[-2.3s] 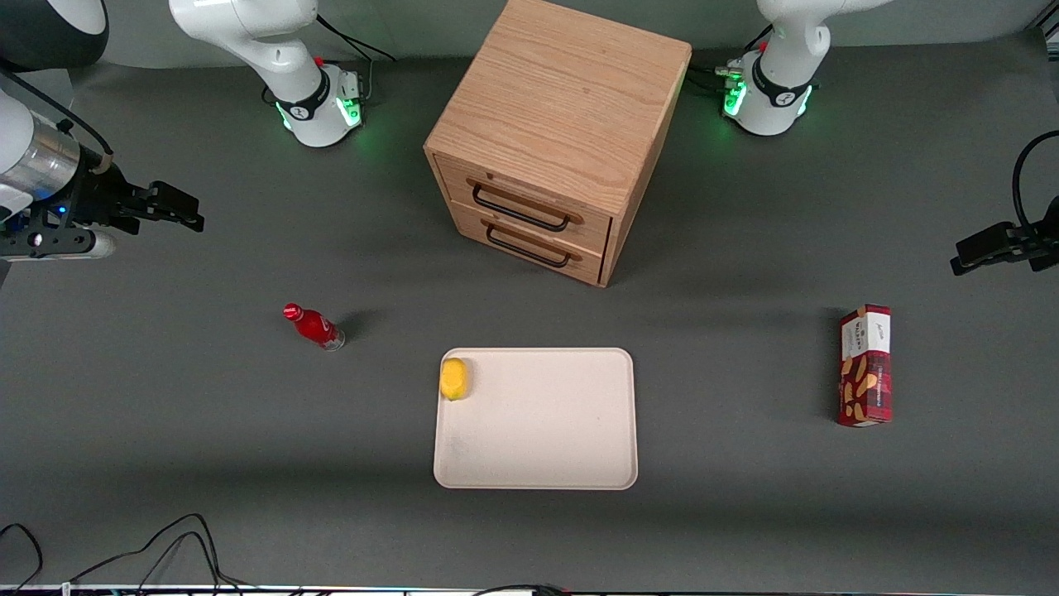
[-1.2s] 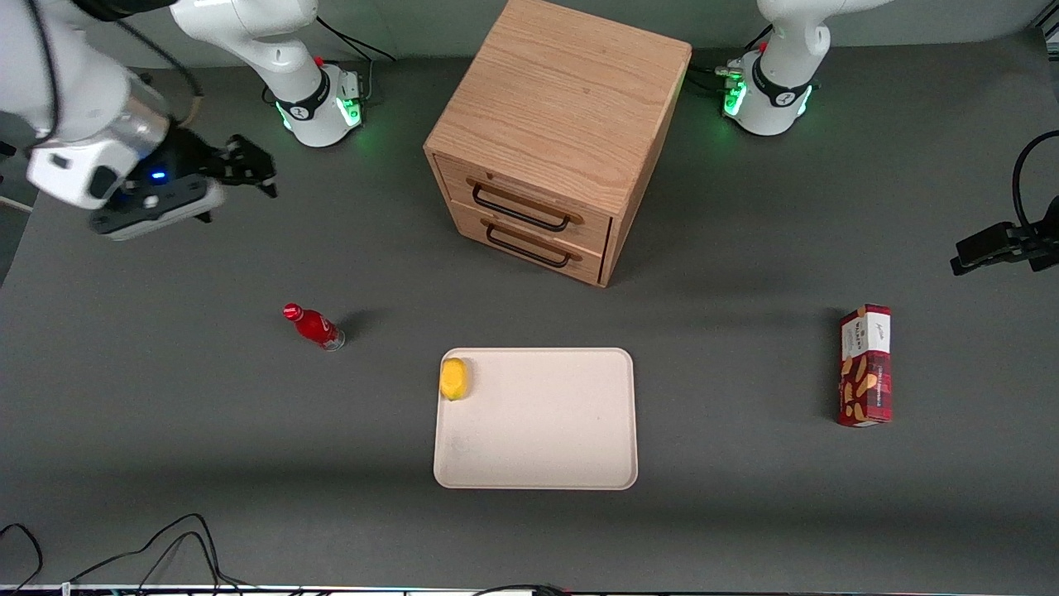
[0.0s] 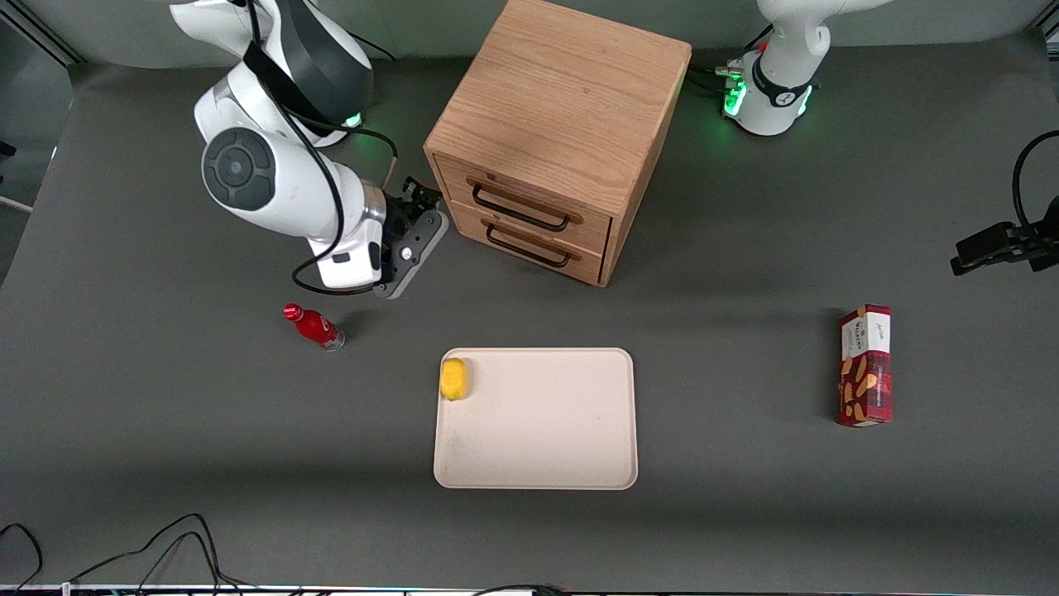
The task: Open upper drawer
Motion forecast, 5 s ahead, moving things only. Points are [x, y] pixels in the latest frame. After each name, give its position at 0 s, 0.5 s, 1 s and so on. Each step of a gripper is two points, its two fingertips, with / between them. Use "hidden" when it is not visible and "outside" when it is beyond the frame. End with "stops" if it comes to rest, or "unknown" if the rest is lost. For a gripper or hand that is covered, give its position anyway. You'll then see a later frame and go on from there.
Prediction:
wooden upper drawer with black handle: [553, 144] [553, 144] [553, 144] [553, 144] [553, 144] [553, 144] [553, 144] [552, 145] [549, 151] [544, 162] [538, 172]
gripper: [404, 262]/[438, 216] [451, 267]/[478, 219] [475, 259]/[499, 211] [487, 264]/[511, 216] [497, 260]/[519, 212] [500, 258]/[522, 211] [505, 259]/[527, 212] [506, 262]/[527, 216] [501, 270]/[522, 223] [494, 283]/[516, 237] [491, 295]/[515, 249]

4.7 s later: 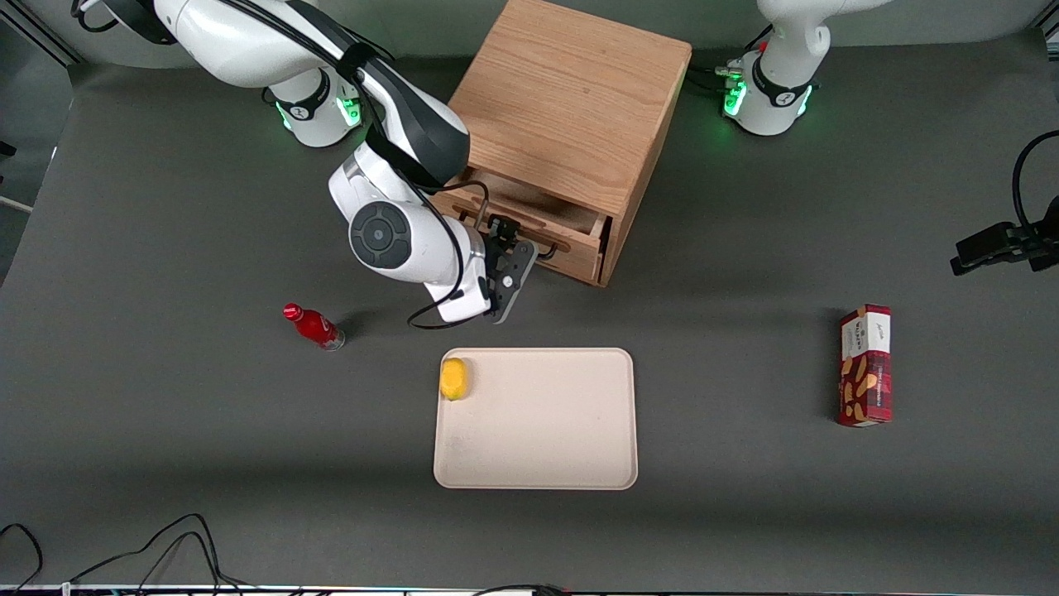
wooden upper drawer with black handle: [541, 167] [536, 176] [531, 188] [528, 195] [525, 200] [523, 205] [518, 216] [514, 224] [511, 230] [506, 240] [503, 247]
gripper: [492, 290]/[515, 244] [486, 304]/[510, 258] [478, 315]/[503, 269] [466, 321]/[490, 273] [468, 327]/[491, 280] [467, 335]/[491, 288] [461, 347]/[486, 301] [456, 355]/[482, 309] [453, 366]/[479, 319] [447, 375]/[474, 328] [441, 380]/[468, 333]

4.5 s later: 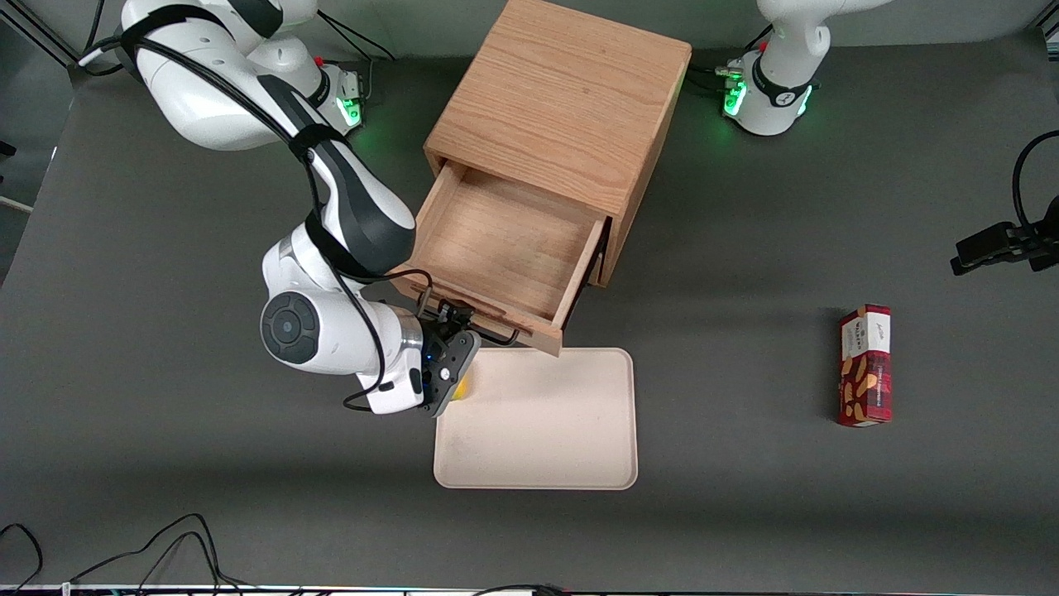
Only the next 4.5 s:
wooden upper drawer with black handle: [506, 240] [503, 247] [499, 254] [496, 260] stops
gripper: [448, 375]/[474, 328] [442, 379]/[469, 333] [432, 387]/[461, 341] [423, 393]/[452, 347] [420, 397]/[451, 351] [396, 394]/[431, 343] [308, 349]/[353, 304] [179, 297]/[234, 265] [162, 263]/[220, 255] [146, 233]/[206, 240]

